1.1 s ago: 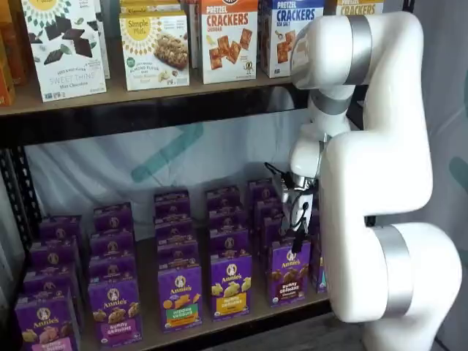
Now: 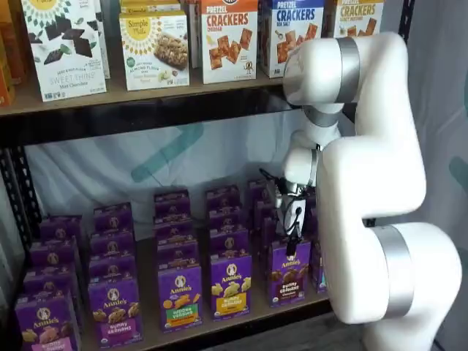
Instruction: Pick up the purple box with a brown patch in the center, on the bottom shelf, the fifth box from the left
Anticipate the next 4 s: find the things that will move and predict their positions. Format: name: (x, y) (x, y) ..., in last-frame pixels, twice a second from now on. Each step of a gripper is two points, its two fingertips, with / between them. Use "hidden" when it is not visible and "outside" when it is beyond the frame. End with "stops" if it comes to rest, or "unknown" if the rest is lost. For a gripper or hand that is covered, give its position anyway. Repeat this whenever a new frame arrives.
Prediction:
robot gripper: (290, 256)/(283, 241) (292, 261)/(284, 245) (292, 265)/(284, 250) (291, 269)/(283, 254) (291, 269)/(283, 255) (290, 269)/(284, 257) stops

